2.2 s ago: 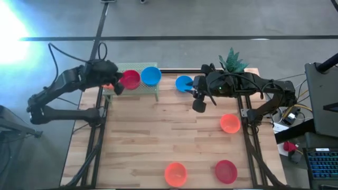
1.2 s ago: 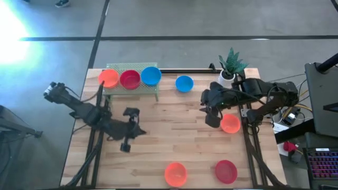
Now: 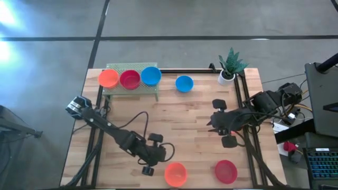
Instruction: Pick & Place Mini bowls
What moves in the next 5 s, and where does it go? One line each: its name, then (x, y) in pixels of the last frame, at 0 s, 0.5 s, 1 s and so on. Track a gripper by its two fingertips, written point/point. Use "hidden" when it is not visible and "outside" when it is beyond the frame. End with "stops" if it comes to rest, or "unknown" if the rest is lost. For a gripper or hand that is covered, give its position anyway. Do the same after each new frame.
orange mini bowl: (176, 175) (176, 175) (176, 175) (176, 175) (176, 176) (176, 176) (171, 174) (162, 157) (152, 123) (139, 94) (119, 80)
robot's left gripper: (163, 158)/(163, 160) (172, 160)/(171, 164) (175, 163)/(174, 166) (174, 164)/(174, 167) (174, 165)/(175, 168) (174, 168)/(174, 170) (173, 167)/(173, 167) (163, 149)/(163, 149) (149, 115)/(149, 115) (133, 86)/(133, 86) (109, 77)/(109, 77)

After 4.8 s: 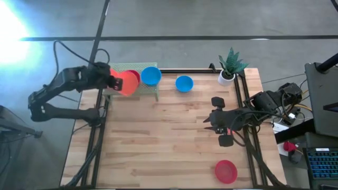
orange mini bowl: (126, 83) (109, 75) (107, 75) (109, 77) (111, 79) stops
robot's left gripper: (117, 80)/(117, 80) (98, 75)/(98, 75) (95, 75)/(95, 75) (97, 75)/(97, 75) (99, 77)/(100, 77) (98, 77)/(101, 77) (98, 73)/(101, 73) (100, 78)/(100, 78) (99, 77)/(99, 77) (102, 74)/(102, 74) (106, 79)/(106, 79)
robot's right gripper: (205, 128)/(204, 123) (204, 127)/(203, 123) (203, 128)/(203, 123) (203, 128)/(203, 123) (203, 128)/(203, 123) (203, 128)/(203, 123) (203, 127)/(203, 122) (203, 126)/(202, 121) (202, 124)/(202, 119) (197, 102)/(199, 98) (188, 92)/(190, 89)

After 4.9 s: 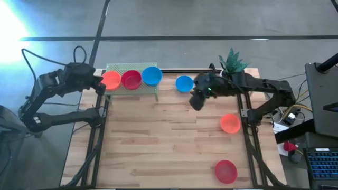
blue mini bowl: (184, 84) (184, 85) (184, 85) (184, 87) (184, 93) (183, 97) (183, 99) hidden hidden (171, 71) (163, 66)
robot's right gripper: (190, 93)/(193, 90) (186, 88)/(189, 86) (185, 87)/(187, 85) (184, 93)/(186, 91) (179, 102)/(181, 100) (177, 106)/(179, 103) (177, 107)/(179, 105) (177, 106)/(177, 106) (177, 95)/(177, 95) (170, 81)/(170, 81) (161, 78)/(161, 78)

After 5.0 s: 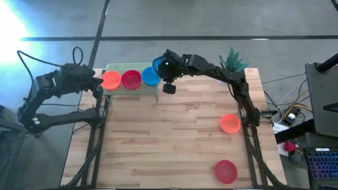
blue mini bowl: (163, 66) (154, 67) (161, 67) (171, 67) hidden hidden (163, 65) (159, 67) (155, 70) (154, 72) (155, 75)
robot's right gripper: (161, 78)/(161, 78) (154, 78)/(154, 78) (160, 76)/(160, 76) (174, 76)/(174, 76) (173, 83)/(173, 83) (167, 84)/(167, 84) (162, 75)/(162, 75) (153, 79)/(153, 79) (153, 81)/(153, 81) (152, 82)/(152, 82) (151, 80)/(152, 76)

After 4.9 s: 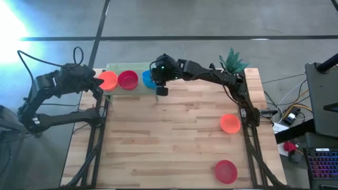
robot's right gripper: (152, 81)/(152, 78) (151, 79)/(151, 75) (152, 82)/(152, 79) (146, 77)/(146, 75) (145, 79)/(146, 77) (150, 72)/(150, 70) (162, 69)/(162, 69) (168, 73)/(169, 72) (164, 78)/(165, 78) (162, 77)/(162, 77) (178, 78)/(178, 78)

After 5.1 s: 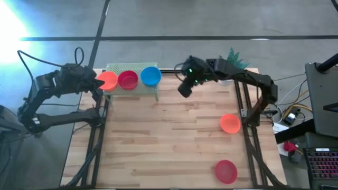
orange mini bowl: (230, 123) (230, 123) (230, 123) (230, 123) (230, 123) (226, 121) (208, 117) hidden hidden hidden hidden
robot's right gripper: (182, 82)/(183, 82) (199, 106)/(199, 105) (210, 119)/(212, 118) (220, 124)/(223, 122) (218, 126)/(221, 126) (219, 126)/(219, 126) (202, 122)/(202, 122) (178, 122)/(178, 122) (165, 125)/(165, 125) (165, 127)/(165, 127) (166, 129)/(166, 129)

